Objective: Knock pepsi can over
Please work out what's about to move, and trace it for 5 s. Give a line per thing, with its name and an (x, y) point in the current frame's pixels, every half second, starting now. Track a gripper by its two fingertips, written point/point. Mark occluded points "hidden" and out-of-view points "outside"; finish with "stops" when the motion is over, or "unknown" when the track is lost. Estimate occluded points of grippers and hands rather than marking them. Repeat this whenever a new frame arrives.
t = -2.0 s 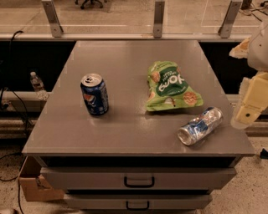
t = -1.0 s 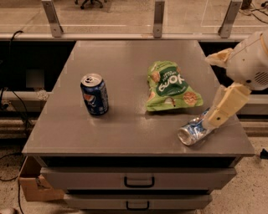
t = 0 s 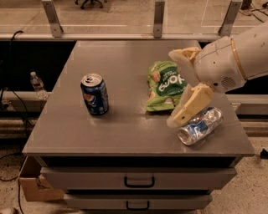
blue Pepsi can: (95, 94) (95, 94) (95, 94) (95, 94) (95, 94) (95, 94) (95, 94) (92, 96) (91, 94) (93, 80) (88, 67)
robot gripper with yellow fingers: (171, 123)/(170, 54) (151, 124)/(157, 58) (131, 125)/(144, 61) (113, 126)/(133, 65) (100, 124)/(126, 68) (88, 123)/(120, 71) (80, 122)/(113, 73) (78, 109)/(94, 80) (79, 99)/(88, 79) (82, 86)/(89, 65) (82, 77)/(81, 53)

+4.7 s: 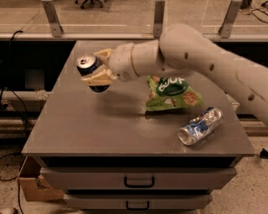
blue Pepsi can: (93, 73) (86, 65) (82, 67) (89, 78) (93, 88) (93, 97) (92, 105) (91, 108) (91, 108) (91, 108) (88, 115)
robot gripper with yellow fingers: (83, 79)/(88, 58) (82, 76)/(77, 51) (82, 81)/(66, 57) (95, 91)/(70, 74) (102, 100)/(73, 88) (103, 108)/(75, 100) (102, 116)/(74, 109) (100, 121)/(72, 112) (100, 121)/(72, 111) (102, 121)/(72, 111) (119, 117)/(52, 103)

